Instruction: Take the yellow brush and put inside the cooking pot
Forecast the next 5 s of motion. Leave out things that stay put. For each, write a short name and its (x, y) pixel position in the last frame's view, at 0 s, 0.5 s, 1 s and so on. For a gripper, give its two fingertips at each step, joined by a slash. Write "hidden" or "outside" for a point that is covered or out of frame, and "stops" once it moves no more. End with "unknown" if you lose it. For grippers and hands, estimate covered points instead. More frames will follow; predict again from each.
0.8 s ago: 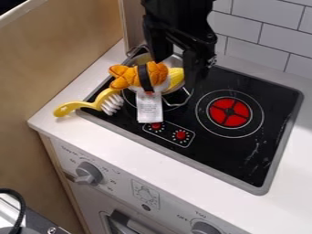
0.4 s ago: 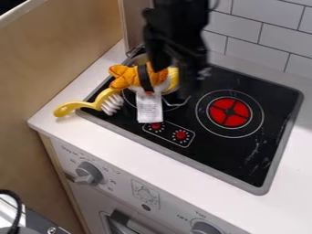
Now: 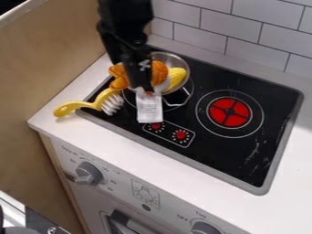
yellow brush: (91, 103) (91, 103) (91, 103) (91, 103) (92, 111) (92, 119) (88, 120) (80, 123) (71, 108) (68, 88) (88, 59)
black robot gripper: (118, 68)/(142, 91) (112, 75)/(134, 98) (106, 82)/(125, 105) (100, 89)/(116, 112) (99, 105)/(116, 132) (99, 120)/(117, 148) (101, 121)/(116, 143) (100, 120)/(114, 138) (98, 107)/(112, 126) (101, 89)/(115, 109) (123, 61)/(136, 80)

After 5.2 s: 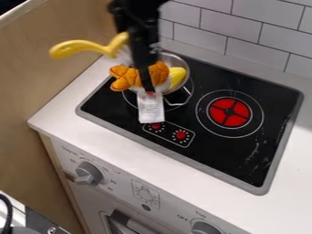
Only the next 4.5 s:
yellow brush: (96, 48) (140, 48) (184, 48) (176, 54) (168, 61) (165, 64) (161, 65) (154, 67) (156, 71) (153, 73)
plush shrimp sushi: (142, 79) (142, 79) (142, 79) (143, 79) (144, 79) (150, 77) (149, 75) (135, 72) (131, 61) (135, 54)
yellow toy corn: (171, 80) (171, 80) (171, 80) (172, 81) (173, 82) (174, 82) (172, 81) (165, 82) (157, 85) (148, 84)
black robot gripper: (131, 50)/(145, 68) (169, 48)/(183, 65) (208, 46)/(221, 63) (197, 53)/(209, 68) (186, 59)/(198, 74) (182, 65)/(194, 81) (181, 70)/(194, 86) (178, 70)/(193, 88) (177, 66)/(198, 88) (170, 62)/(195, 84)

